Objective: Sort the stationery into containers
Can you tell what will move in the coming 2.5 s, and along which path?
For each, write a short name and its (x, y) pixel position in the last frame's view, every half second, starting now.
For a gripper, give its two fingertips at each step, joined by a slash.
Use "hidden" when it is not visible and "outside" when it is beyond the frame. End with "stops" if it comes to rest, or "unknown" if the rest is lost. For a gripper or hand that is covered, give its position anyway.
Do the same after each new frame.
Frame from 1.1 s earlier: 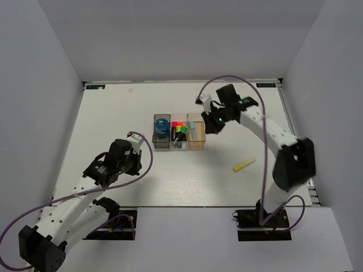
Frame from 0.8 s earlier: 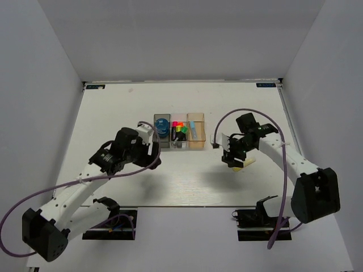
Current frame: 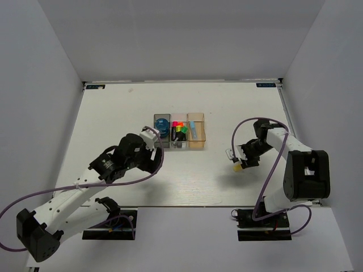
yellow stick-shaped eraser: (244, 165) (245, 164) (229, 147) (210, 131) (198, 125) (197, 130)
robot's left gripper: (147, 156)/(161, 164) (141, 158)/(156, 165) (134, 160)/(150, 168) (130, 160)/(147, 166) stops
robot's right gripper: (243, 167)/(238, 157) (245, 169)/(241, 162) (239, 162)/(238, 159) (196, 127)/(198, 125) (196, 120)/(199, 119) (191, 122)/(201, 121)

